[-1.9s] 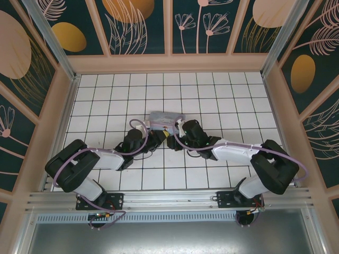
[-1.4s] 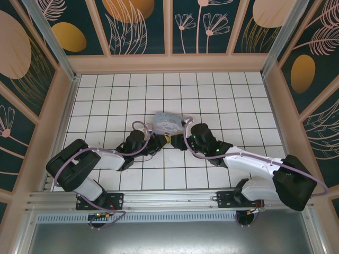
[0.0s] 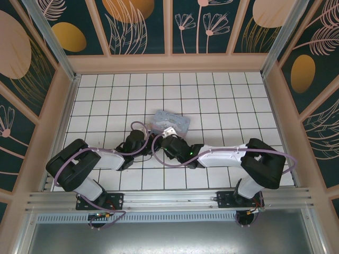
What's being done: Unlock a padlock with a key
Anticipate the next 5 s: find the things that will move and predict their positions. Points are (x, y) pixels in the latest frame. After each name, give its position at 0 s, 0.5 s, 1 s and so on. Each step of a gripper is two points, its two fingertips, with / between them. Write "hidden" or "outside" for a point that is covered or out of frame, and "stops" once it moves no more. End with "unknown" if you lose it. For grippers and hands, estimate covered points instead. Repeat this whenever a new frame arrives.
small blue padlock: hidden (165, 137) (166, 138) (167, 139) (168, 138) (169, 137) (169, 137) (170, 137) (171, 137) (174, 138) (179, 138)
robot's left gripper: (168, 138)/(168, 138) (167, 138)/(167, 138) (168, 139)/(169, 139) (166, 141)/(167, 140) (163, 140)/(169, 135) (154, 126)/(166, 119) (134, 110)/(150, 104) (132, 109)/(148, 102) (132, 109)/(147, 102) (135, 109)/(152, 102) (141, 116)/(158, 111)
robot's right gripper: (168, 143)/(171, 141) (168, 142)/(169, 142) (167, 144)/(173, 141) (166, 143)/(172, 142) (171, 131)/(177, 131) (172, 131)/(177, 130) (173, 139)/(177, 138) (169, 138)/(173, 137) (170, 137)/(170, 137) (173, 138)/(174, 138) (177, 139)/(177, 139)

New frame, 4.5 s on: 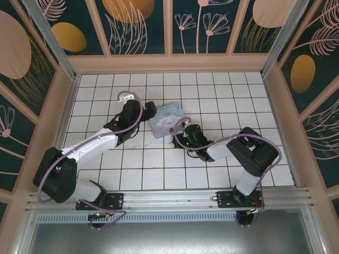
light blue cartoon tin box: (167, 120) (170, 122) (173, 123) (174, 123) (175, 122) (176, 121) (175, 119) (175, 116) stops
small blue padlock: (174, 138) (179, 138) (181, 138) (182, 137) (183, 135) (184, 134) (187, 126) (189, 126) (173, 151) stops
small silver keys on ring: hidden hidden hidden hidden hidden hidden (184, 131) (187, 132) (173, 158) stops
robot's left gripper: (134, 109)/(150, 102) (140, 115)/(157, 110) (146, 124)/(163, 120) (147, 124)/(164, 120) (148, 123)/(165, 120) (150, 123)/(167, 119) (153, 122)/(168, 118) (153, 119)/(170, 116) (152, 114)/(170, 112) (146, 112)/(165, 109) (143, 111)/(162, 107)
robot's right gripper: (173, 138)/(173, 138) (177, 139)/(177, 139) (179, 140)/(179, 140) (179, 139)/(179, 140) (180, 138)/(180, 138) (183, 134)/(183, 134) (187, 125)/(187, 125) (189, 126)/(189, 126) (175, 149)/(175, 149) (168, 156)/(169, 156) (181, 138)/(191, 140)

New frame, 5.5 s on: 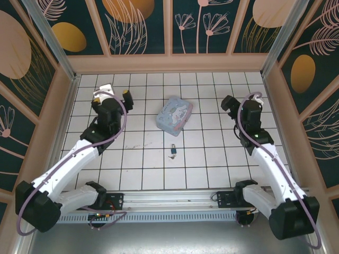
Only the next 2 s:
robot's left gripper: (102, 96)/(123, 89) (85, 115)/(104, 107) (90, 116)/(110, 111) (91, 111)/(110, 108) (92, 111)/(110, 108)
robot's right gripper: (228, 99)/(244, 109) (236, 110)/(255, 117) (237, 117)/(255, 122) (231, 114)/(249, 116) (230, 113)/(248, 115)

